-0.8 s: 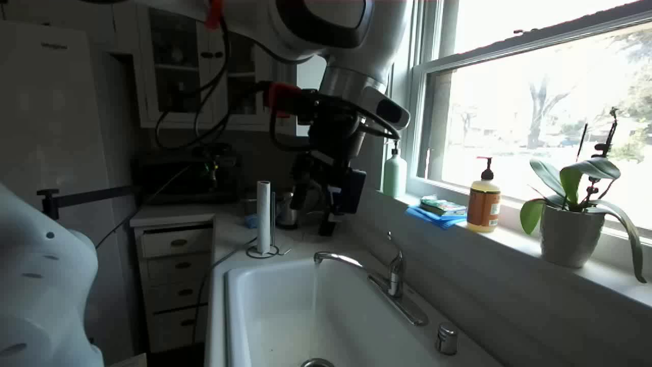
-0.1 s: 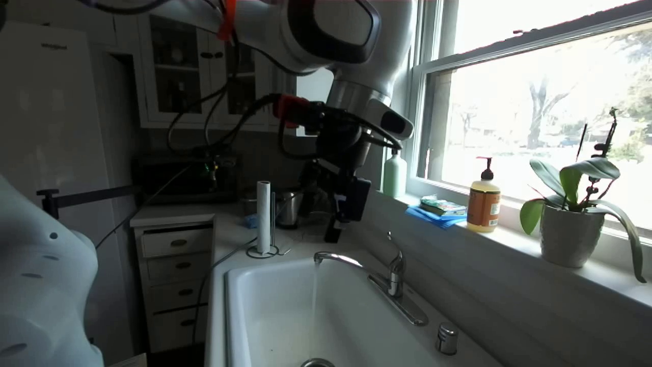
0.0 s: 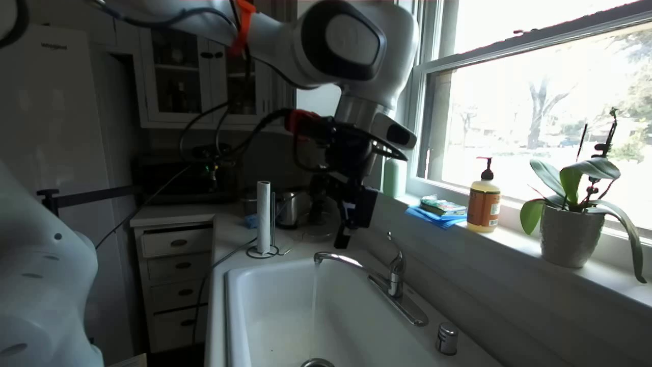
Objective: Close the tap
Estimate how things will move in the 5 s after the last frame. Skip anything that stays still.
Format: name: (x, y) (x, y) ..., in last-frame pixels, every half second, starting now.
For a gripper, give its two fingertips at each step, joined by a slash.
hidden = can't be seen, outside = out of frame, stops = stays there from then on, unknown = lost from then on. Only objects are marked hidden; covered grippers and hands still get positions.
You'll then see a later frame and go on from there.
gripper: (339, 247)/(314, 225) (374, 244)/(347, 231) (394, 231)/(374, 223) (393, 229)/(387, 227) (393, 228)/(393, 228) (393, 236)/(392, 236) (388, 244)/(388, 244) (388, 245)/(388, 245) (391, 252)/(377, 246) (374, 248)/(348, 231) (354, 248)/(331, 227)

